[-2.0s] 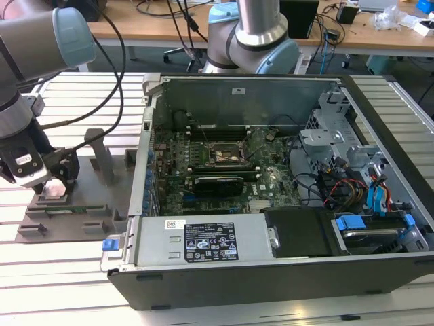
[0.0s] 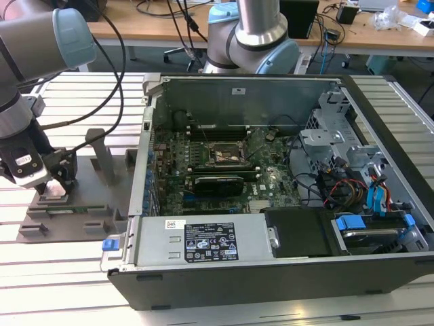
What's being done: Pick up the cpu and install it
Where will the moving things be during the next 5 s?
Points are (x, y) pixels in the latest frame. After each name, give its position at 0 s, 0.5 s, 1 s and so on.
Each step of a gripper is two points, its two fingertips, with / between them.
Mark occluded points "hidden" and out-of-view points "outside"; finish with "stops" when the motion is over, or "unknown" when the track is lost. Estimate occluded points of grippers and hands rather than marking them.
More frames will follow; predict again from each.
silver square CPU: (54, 190) (52, 187) (50, 184) (47, 179) (42, 172) (35, 161) (30, 155) (26, 150) (22, 144) (19, 138) (15, 133)
gripper: (72, 190)/(49, 192) (71, 189)/(49, 191) (68, 185)/(45, 186) (66, 180)/(42, 182) (62, 174)/(38, 176) (54, 161)/(28, 162) (51, 156)/(24, 157) (48, 152)/(22, 153) (45, 146)/(17, 148) (42, 142)/(14, 143) (39, 136)/(10, 137)

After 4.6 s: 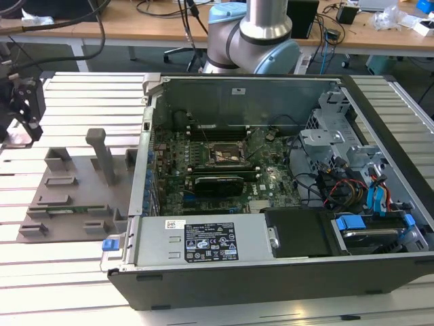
silver square CPU: (18, 137) (15, 132) (11, 126) (7, 121) (6, 116) (4, 112) (2, 107) (1, 103) (1, 101) (7, 101) (21, 101)
gripper: (42, 140)/(13, 142) (38, 134)/(9, 136) (35, 129)/(5, 130) (32, 124)/(2, 126) (28, 118)/outside (24, 112)/outside (22, 108)/outside (21, 106)/outside (22, 106)/outside (33, 106)/(1, 107) (53, 106)/(21, 107)

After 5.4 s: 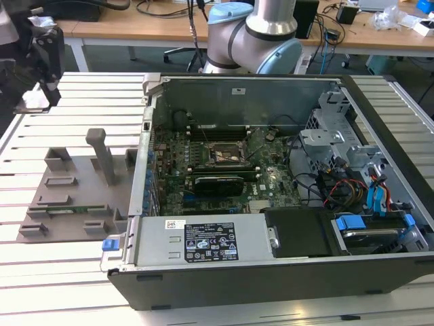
silver square CPU: (35, 101) (51, 101) (68, 101) (80, 101) (93, 101) (103, 101) (113, 101) (124, 101) (130, 101) (139, 101) (149, 101)
gripper: (63, 106)/(32, 107) (77, 106)/(46, 107) (89, 105)/(58, 107) (103, 105)/(73, 107) (116, 105)/(85, 107) (126, 105)/(95, 107) (136, 105)/(106, 107) (144, 105)/(114, 106) (151, 105)/(121, 106) (158, 105)/(129, 106) (166, 105)/(137, 106)

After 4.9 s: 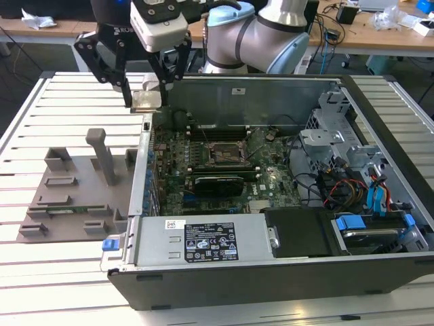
silver square CPU: (146, 101) (157, 103) (167, 106) (178, 107) (189, 108) (198, 110) (207, 112) (216, 114) (223, 117) (230, 119) (233, 121)
gripper: (165, 105)/(135, 106) (174, 106)/(145, 107) (184, 110)/(156, 111) (196, 111)/(169, 112) (204, 111)/(177, 112) (214, 113)/(188, 114) (221, 114)/(195, 116) (230, 116)/(204, 117) (237, 118)/(212, 119) (245, 122)/(221, 123) (244, 123)/(220, 124)

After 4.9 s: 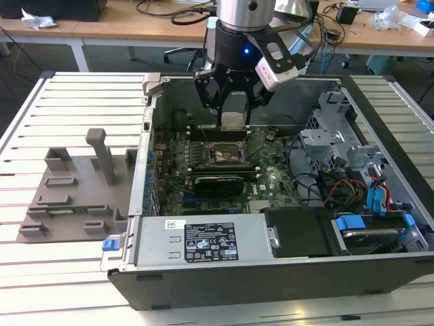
silver square CPU: (233, 121) (233, 123) (233, 125) (233, 127) (233, 130) (233, 131) stops
gripper: (244, 123)/(220, 124) (243, 125)/(220, 126) (244, 127)/(221, 128) (244, 129)/(221, 130) (244, 132)/(221, 133) (244, 133)/(222, 134) stops

